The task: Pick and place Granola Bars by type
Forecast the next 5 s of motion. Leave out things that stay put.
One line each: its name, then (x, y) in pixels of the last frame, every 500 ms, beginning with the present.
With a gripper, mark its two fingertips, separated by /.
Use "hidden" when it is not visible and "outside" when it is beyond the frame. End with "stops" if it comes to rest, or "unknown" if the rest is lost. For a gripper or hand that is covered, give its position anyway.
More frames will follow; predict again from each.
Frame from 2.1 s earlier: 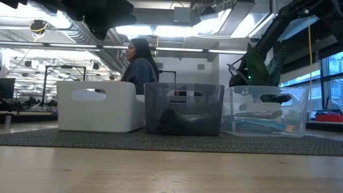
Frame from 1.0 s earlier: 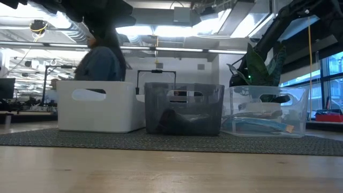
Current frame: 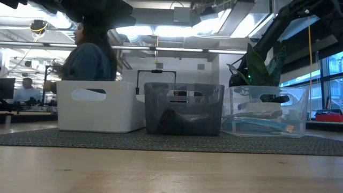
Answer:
wrapped granola bar: hidden hidden hidden hidden hidden hidden hidden hidden (227, 96) (216, 80) (208, 59)
robot's left gripper: (135, 22)/(132, 13) (135, 22)/(132, 13) (135, 22)/(132, 13) (135, 21)/(132, 13) (135, 21)/(132, 13) (135, 21)/(131, 12) (130, 20)/(124, 8) (127, 17)/(120, 4) stops
robot's right gripper: (263, 125)/(269, 125) (264, 125)/(269, 125) (264, 126)/(269, 125) (263, 126)/(269, 125) (262, 126)/(268, 125) (264, 125)/(270, 125) (263, 125)/(269, 124) (262, 125)/(268, 125) (255, 123)/(261, 122) (221, 95)/(225, 95) (192, 58)/(195, 60)

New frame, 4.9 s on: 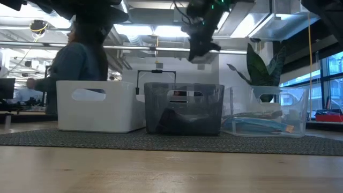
wrapped granola bar: (200, 59) (239, 61) (260, 100) (254, 107) stops
robot's left gripper: (127, 18)/(121, 4) (128, 17)/(121, 4) (127, 17)/(121, 4) (127, 17)/(120, 4) (128, 17)/(121, 3) outside (102, 4)/outside (100, 26)/(97, 18) (99, 27)/(96, 20) (98, 41)/(95, 34) (96, 39)/(94, 32)
robot's right gripper: (190, 61)/(193, 63) (226, 66)/(228, 66) (247, 104)/(250, 101) (239, 108)/(243, 104) (230, 88)/(235, 85) (238, 27)/(238, 32) outside/(277, 2) (317, 3)/(299, 20) (334, 0)/(313, 17) (332, 5)/(311, 21) (324, 23)/(304, 35)

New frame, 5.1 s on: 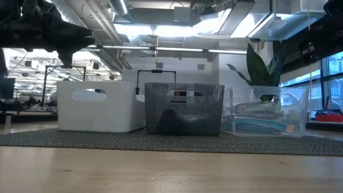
robot's right gripper: (324, 23)/(305, 35) (308, 38)/(294, 48) (316, 35)/(299, 44) outside/(335, 19) (325, 17)/(304, 27) (288, 43)/(278, 48) (269, 54)/(265, 58) stops

